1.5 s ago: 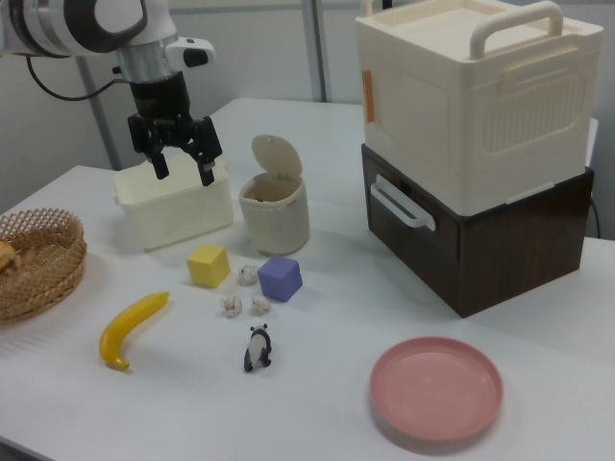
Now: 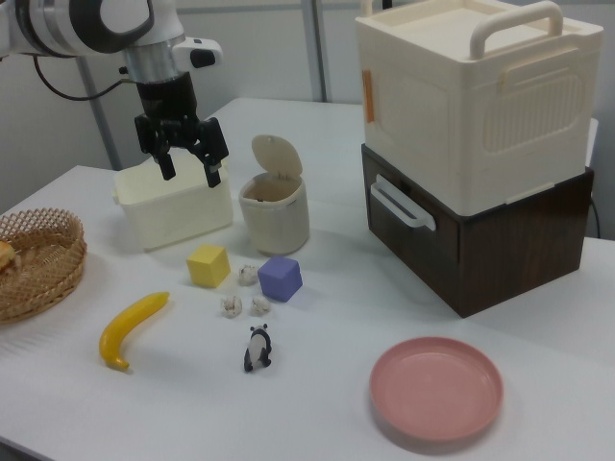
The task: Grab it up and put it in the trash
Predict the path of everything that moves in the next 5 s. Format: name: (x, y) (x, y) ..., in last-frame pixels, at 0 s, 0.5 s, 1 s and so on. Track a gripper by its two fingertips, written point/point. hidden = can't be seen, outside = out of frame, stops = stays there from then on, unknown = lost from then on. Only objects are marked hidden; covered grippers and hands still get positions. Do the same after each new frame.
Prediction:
gripper: (214, 185)/(174, 179) (214, 185)/(174, 178) (214, 185)/(174, 178) (214, 185)/(174, 178) (217, 189)/(176, 183) (226, 196)/(186, 190) (234, 204)/(194, 198) (254, 236)/(216, 229) (261, 272)/(224, 265) (263, 296)/(231, 289) (266, 300)/(240, 293)

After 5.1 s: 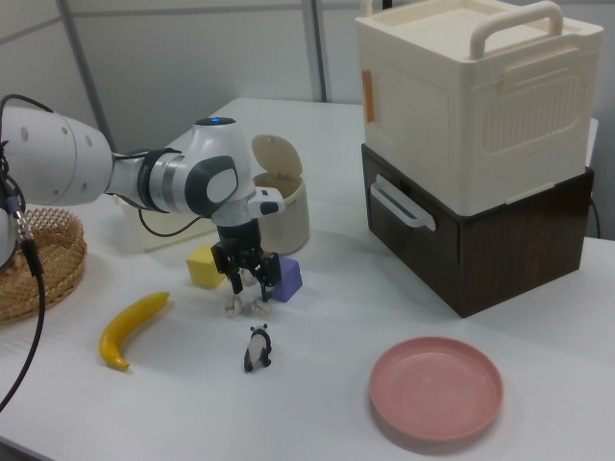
crumpled white paper ball: (260, 305) (260, 305) (258, 304) (255, 300) (259, 260) (270, 214) (271, 199) (270, 193) hidden hidden hidden
gripper: (268, 300)/(241, 293) (271, 305)/(243, 297) (267, 310)/(252, 306) (263, 307)/(252, 304) (269, 265)/(258, 263) (281, 219)/(270, 218) (285, 186)/(274, 186) (278, 172)/(265, 171) (277, 170)/(249, 170) (273, 175)/(242, 174) (247, 189)/(210, 188)

